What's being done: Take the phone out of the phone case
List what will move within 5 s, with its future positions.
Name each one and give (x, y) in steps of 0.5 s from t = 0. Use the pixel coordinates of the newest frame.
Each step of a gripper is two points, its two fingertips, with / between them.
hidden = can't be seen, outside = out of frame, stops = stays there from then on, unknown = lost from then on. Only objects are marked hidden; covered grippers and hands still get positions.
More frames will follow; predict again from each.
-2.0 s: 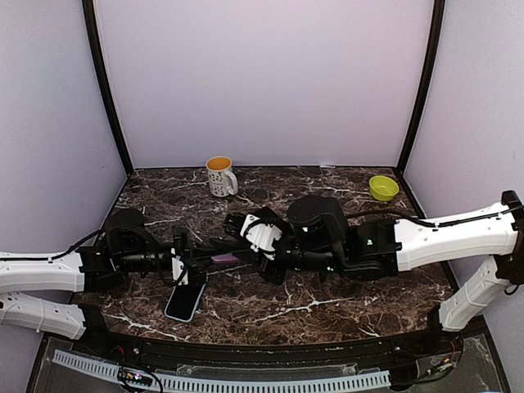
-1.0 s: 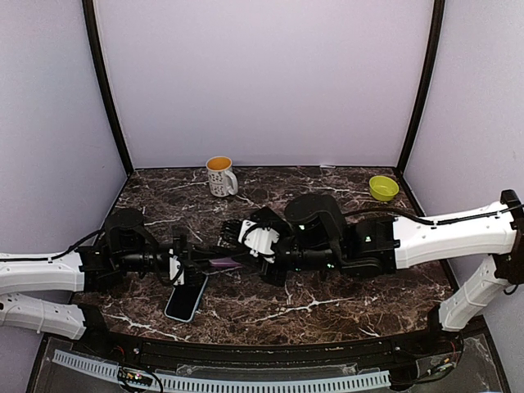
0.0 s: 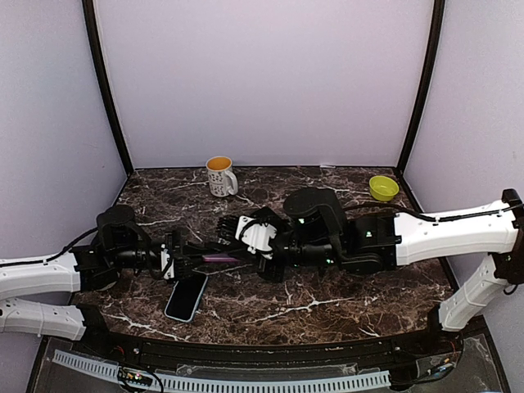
pink phone: (232, 257) (229, 248) (227, 233) (226, 224) (230, 229) (233, 233) (234, 236) (235, 236) (236, 240) (238, 247) (237, 250)
black phone case: (237, 259) (240, 247) (261, 223) (325, 205) (331, 212) (311, 213) (299, 205) (301, 210) stops
robot's left gripper: (216, 249)/(216, 253) (212, 242)/(212, 245) (206, 232)/(207, 236) (201, 220)/(202, 224) (206, 228)/(207, 232) (211, 233)/(211, 237) (211, 234)/(211, 238) (212, 235)/(213, 239) (214, 237)/(214, 241) (217, 244)/(217, 248) (217, 247)/(217, 250)
robot's right gripper: (230, 257)/(231, 251) (230, 249)/(232, 243) (253, 223)/(255, 218) (332, 185)/(336, 184) (336, 205)/(339, 206) (306, 191)/(309, 192) (301, 191)/(303, 192) (305, 186)/(315, 189) (298, 161)/(314, 153) (268, 214)/(279, 185) (261, 267)/(263, 233)

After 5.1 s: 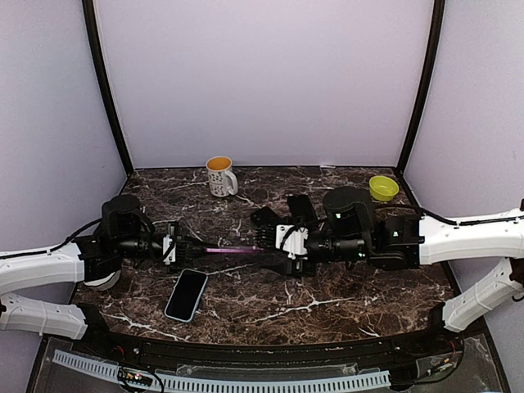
pink phone: (237, 251) (237, 251) (240, 248) (268, 217) (311, 193) (328, 196) (324, 197) (319, 199) (314, 201) (315, 202) (317, 205)
robot's left gripper: (217, 247)/(217, 250) (217, 248)/(217, 251) (217, 244)/(217, 256) (213, 213)/(216, 260) stops
robot's right gripper: (261, 266)/(262, 236) (264, 257)/(265, 243) (265, 256)/(265, 254) (288, 227)/(290, 225) (323, 207)/(325, 207) (337, 206)/(339, 206) (330, 207)/(331, 208) (325, 210)/(326, 210) (320, 211)/(322, 211) (320, 211)/(330, 215) (323, 211)/(346, 217)

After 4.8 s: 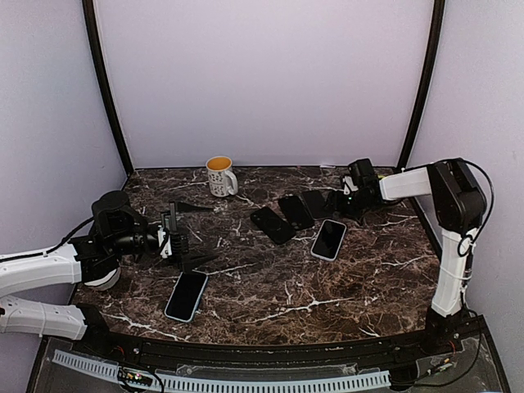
phone in lavender case: (328, 240) (328, 240) (328, 240) (328, 241) (326, 243) (314, 237) (303, 216) (297, 202) (281, 201) (274, 201) (270, 200)
robot's left gripper: (212, 210)/(217, 255) (212, 209)/(216, 255) (211, 209)/(216, 254) (211, 210)/(216, 254) (212, 210)/(216, 255) (212, 208)/(217, 255) (215, 187)/(223, 226) (220, 165)/(227, 178) (240, 170)/(253, 173) (247, 177)/(257, 180) (251, 182)/(257, 185)
robot's right gripper: (323, 209)/(340, 215) (321, 220)/(348, 227) (316, 230)/(345, 237) (319, 232)/(342, 237) (314, 240)/(338, 241) (299, 228)/(322, 226) (287, 212)/(309, 202) (283, 199)/(305, 183) (266, 204)/(289, 181) (257, 209)/(281, 184) (251, 202)/(277, 178)

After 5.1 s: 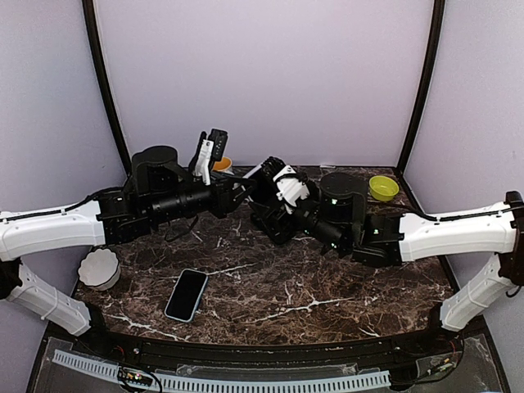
phone in lavender case: (269, 200) (269, 201) (270, 198) (246, 168) (255, 159) (264, 150) (266, 147) (266, 150) (264, 160) (262, 181) (269, 199)
robot's left gripper: (251, 182)/(256, 184) (254, 181)/(258, 182) (252, 180)/(256, 182) (227, 154)/(230, 155) (231, 141)/(233, 141) (235, 129)/(236, 129) (236, 127)/(237, 126) (238, 129)/(238, 129) (237, 134)/(237, 133) (216, 149)/(226, 160) (203, 155)/(220, 187)
robot's right gripper: (251, 203)/(276, 179) (252, 202)/(278, 178) (251, 203)/(286, 177) (275, 193)/(304, 177) (291, 184)/(304, 179) (298, 167)/(294, 164) (295, 161)/(291, 159) (292, 165)/(291, 164) (291, 168)/(290, 168) (287, 187)/(286, 186) (290, 206)/(291, 204)

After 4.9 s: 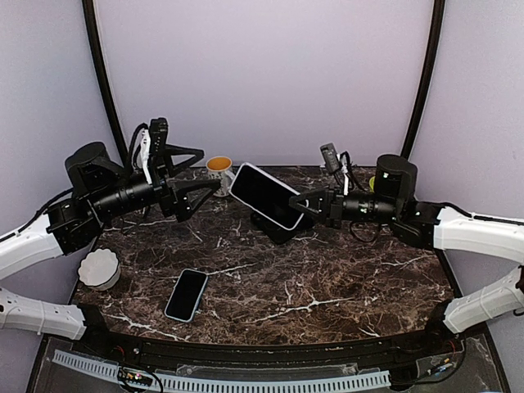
phone in lavender case: (268, 196) (275, 220) (280, 242) (269, 258) (266, 268) (262, 269) (261, 272) (261, 275) (261, 277) (261, 280) (260, 283)
robot's left gripper: (202, 153)/(219, 182) (221, 195)/(226, 239) (227, 226)/(222, 264) (227, 247)/(223, 274) (232, 258)/(226, 283) (235, 270)/(228, 293) (234, 274)/(230, 289) (233, 279)/(230, 289) (233, 283)/(230, 291) (232, 288)/(229, 296) (232, 294)/(228, 302)
robot's right gripper: (290, 202)/(291, 201) (299, 230)/(300, 227) (300, 256)/(301, 251) (293, 261)/(293, 256) (287, 271)/(286, 267) (283, 269)/(282, 265) (282, 274)/(281, 269) (282, 276)/(281, 272) (281, 278)/(280, 274) (281, 280)/(280, 276) (280, 284)/(279, 280)

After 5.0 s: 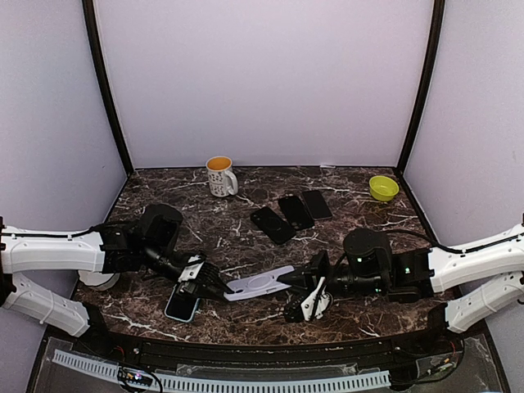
phone in lavender case: (260, 283) (260, 286) (259, 289) (258, 297) (259, 302) (261, 304) (264, 292) (261, 291) (258, 294) (255, 300) (253, 307)
robot's left gripper: (232, 294)/(228, 302) (231, 296)/(228, 302) (229, 300)/(226, 306) (228, 309)/(225, 314) (237, 287)/(236, 290) (228, 271)/(219, 299) (228, 282)/(218, 306) (230, 294)/(220, 314) (231, 298)/(224, 312) (227, 308)/(222, 318) (225, 317)/(220, 324)
robot's right gripper: (280, 284)/(279, 280) (280, 286)/(278, 282) (278, 292)/(276, 288) (275, 302)/(274, 299) (273, 324)/(271, 321) (279, 309)/(277, 305) (284, 294)/(283, 290) (281, 294)/(280, 290) (278, 297)/(276, 293) (274, 304)/(273, 301) (271, 314)/(269, 311)

